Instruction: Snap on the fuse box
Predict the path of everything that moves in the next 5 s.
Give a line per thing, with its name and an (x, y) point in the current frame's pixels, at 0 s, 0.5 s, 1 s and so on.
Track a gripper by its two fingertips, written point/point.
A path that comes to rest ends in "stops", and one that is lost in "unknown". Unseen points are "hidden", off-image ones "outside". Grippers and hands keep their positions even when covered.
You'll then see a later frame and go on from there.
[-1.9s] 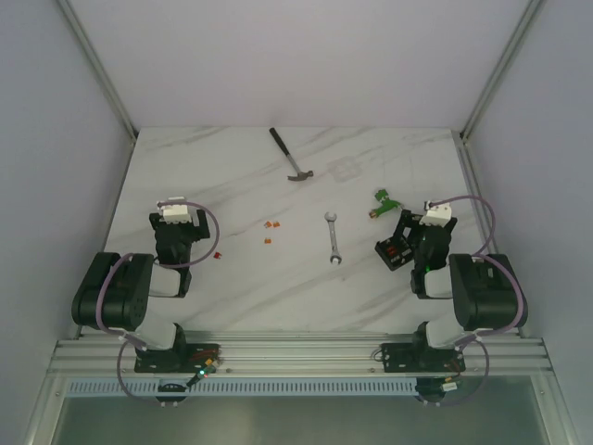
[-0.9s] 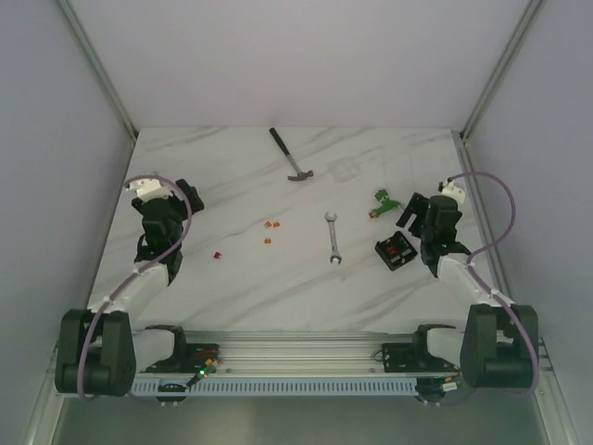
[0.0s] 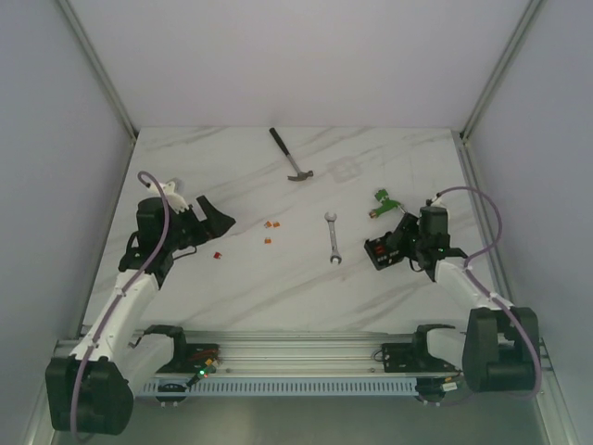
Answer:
black fuse box: (384, 250) (375, 250) (375, 248) (376, 248) (376, 243) (356, 244) (312, 273) (308, 272) (289, 279) (284, 281) (283, 281)
robot's left gripper: (211, 228)/(233, 220) (214, 237)/(236, 230) (216, 239)/(238, 232) (217, 240)/(239, 233) (218, 240)/(240, 233) (218, 236)/(239, 230) (224, 236)/(245, 231) (245, 250)/(267, 247) (249, 257)/(272, 253) (260, 264)/(283, 260) (297, 251)/(319, 250)
robot's right gripper: (388, 239)/(404, 248) (385, 252)/(399, 257) (389, 249)/(397, 252) (388, 239)/(398, 241) (392, 240)/(393, 240) (377, 237)/(377, 237) (326, 264)/(326, 264) (320, 262)/(326, 261) (293, 288)/(304, 284) (294, 268)/(318, 260) (319, 259)/(348, 255)

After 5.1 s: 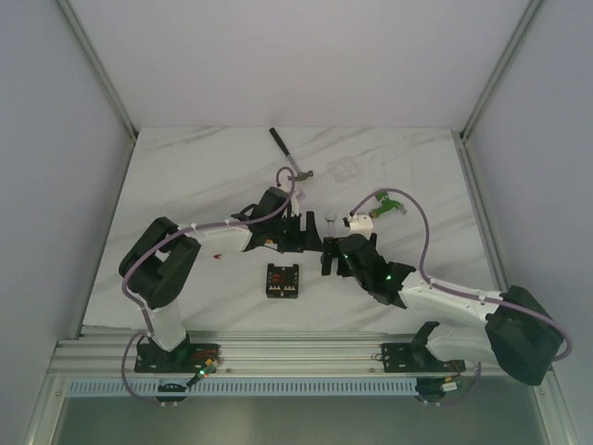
black fuse box: (283, 281) (283, 281) (284, 281) (295, 280) stops
robot's left gripper: (303, 250)/(323, 249) (266, 258)/(291, 255) (268, 274)/(289, 269) (304, 254)/(321, 252) (257, 249)/(283, 242) (210, 266)/(231, 250) (204, 263)/(219, 250) (209, 258)/(219, 249) stops
robot's right gripper: (322, 258)/(351, 255) (322, 263)/(350, 257) (314, 277)/(340, 268) (321, 272)/(349, 266) (325, 270)/(353, 263) stops

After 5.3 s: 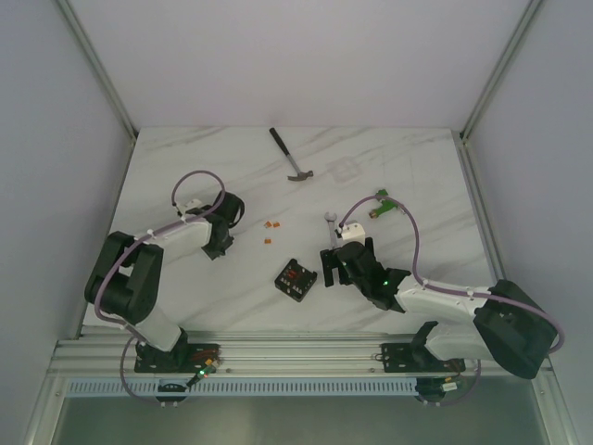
small red fuse: hidden hidden (277, 246) (298, 238) (309, 232) (314, 230) (316, 231) (317, 231) (320, 228) (320, 231) (318, 236)
robot's left gripper: (214, 255)/(220, 249) (242, 252)/(248, 249) (274, 242)/(281, 240) (294, 236)/(301, 234) (305, 228)/(311, 226) (310, 228)/(316, 226) (311, 231)/(318, 228) (313, 231)/(321, 227) (294, 218)/(316, 217) (298, 213)/(313, 226) (311, 225)/(317, 237)
robot's right gripper: (325, 268)/(354, 260) (325, 268)/(354, 260) (330, 261)/(360, 255) (322, 250)/(348, 246) (311, 246)/(326, 244) (310, 237)/(319, 236) (314, 233)/(319, 232) (316, 233)/(316, 233) (322, 227)/(322, 227) (322, 228)/(322, 228) (317, 237)/(317, 237)

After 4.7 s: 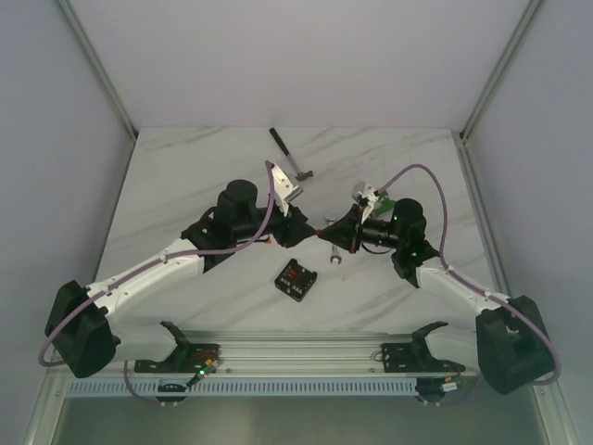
black fuse box: (296, 280) (296, 280) (296, 280) (296, 280) (296, 280) (296, 280) (296, 278) (296, 276) (293, 274) (292, 270) (292, 267)
small red fuse: (319, 233) (317, 239) (317, 242) (318, 245) (312, 239) (276, 226) (263, 239) (260, 242) stops
robot's left gripper: (308, 219)/(316, 231) (311, 229)/(316, 241) (317, 240)/(318, 247) (317, 247)/(317, 247) (309, 239)/(309, 239) (274, 228)/(274, 228) (259, 229)/(259, 229) (258, 231)/(258, 231) (259, 232)/(259, 232) (261, 233)/(261, 233) (266, 237)/(266, 237)
robot's right gripper: (319, 233)/(319, 233) (317, 240)/(317, 240) (317, 242)/(317, 242) (317, 246)/(317, 246) (317, 239)/(320, 230) (301, 259)/(308, 249) (293, 257)/(297, 252) (292, 261)/(295, 256) (291, 257)/(291, 257) (310, 249)/(310, 249) (306, 257)/(308, 257)

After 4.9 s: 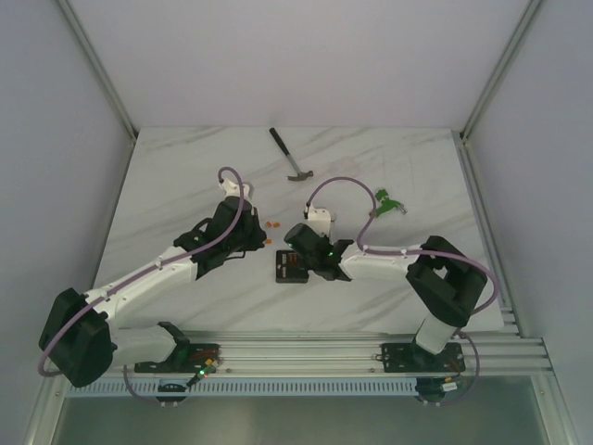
robot's left gripper: (264, 235)/(264, 235) (277, 245)/(277, 245) (294, 256)/(294, 256) stops
robot's right gripper: (307, 256)/(308, 256) (300, 247)/(308, 248) (333, 236)/(356, 237) (346, 237)/(376, 238) stops

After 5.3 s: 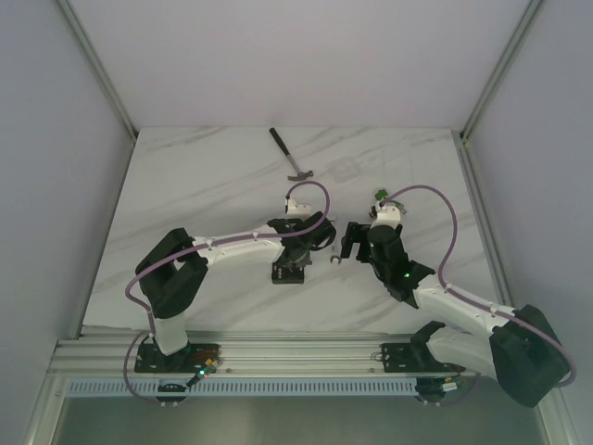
robot's left gripper: (294, 260)/(296, 260) (292, 260)/(298, 260) (294, 257)/(298, 257) (293, 258)/(298, 258) (263, 259)/(285, 255) (257, 273)/(282, 266) (267, 281)/(291, 274) (276, 281)/(300, 276) (273, 280)/(299, 274) (269, 274)/(294, 267) (268, 262)/(288, 255)
robot's right gripper: (344, 239)/(373, 239) (343, 239)/(373, 240) (343, 240)/(372, 240) (340, 242)/(369, 241) (321, 257)/(343, 251) (311, 258)/(326, 254) (314, 263)/(328, 259) (319, 271)/(334, 266) (321, 270)/(332, 265) (323, 269)/(329, 266) (321, 262)/(327, 258)

